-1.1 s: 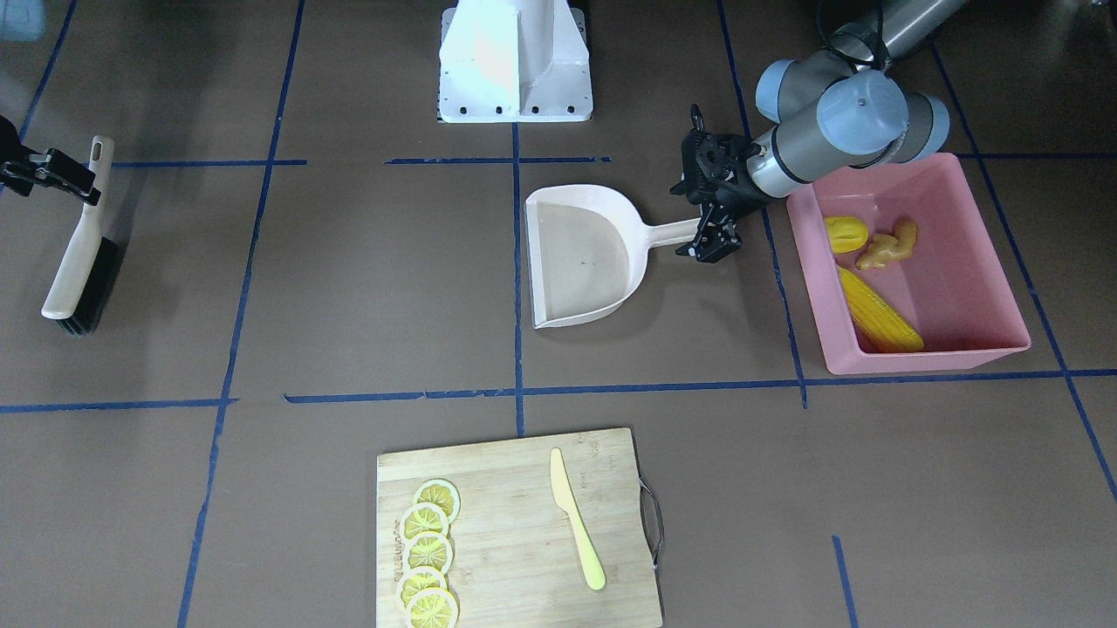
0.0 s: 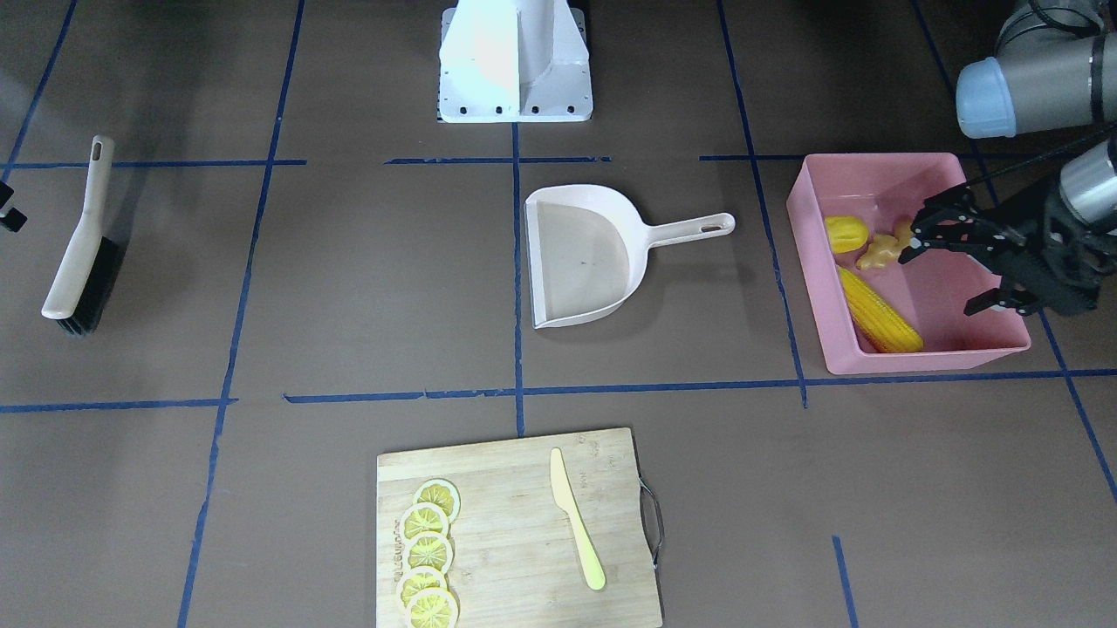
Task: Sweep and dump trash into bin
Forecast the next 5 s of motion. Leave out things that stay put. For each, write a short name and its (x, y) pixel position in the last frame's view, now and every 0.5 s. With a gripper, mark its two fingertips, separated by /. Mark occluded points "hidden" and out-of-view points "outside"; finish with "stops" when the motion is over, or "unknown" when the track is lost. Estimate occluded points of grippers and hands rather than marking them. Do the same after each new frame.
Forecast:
robot's left gripper: (963, 313)/(901, 265) (1115, 308)/(1048, 286) outside outside outside outside outside outside stops
robot's right gripper: (23, 228)/outside outside outside outside outside outside outside outside outside outside outside

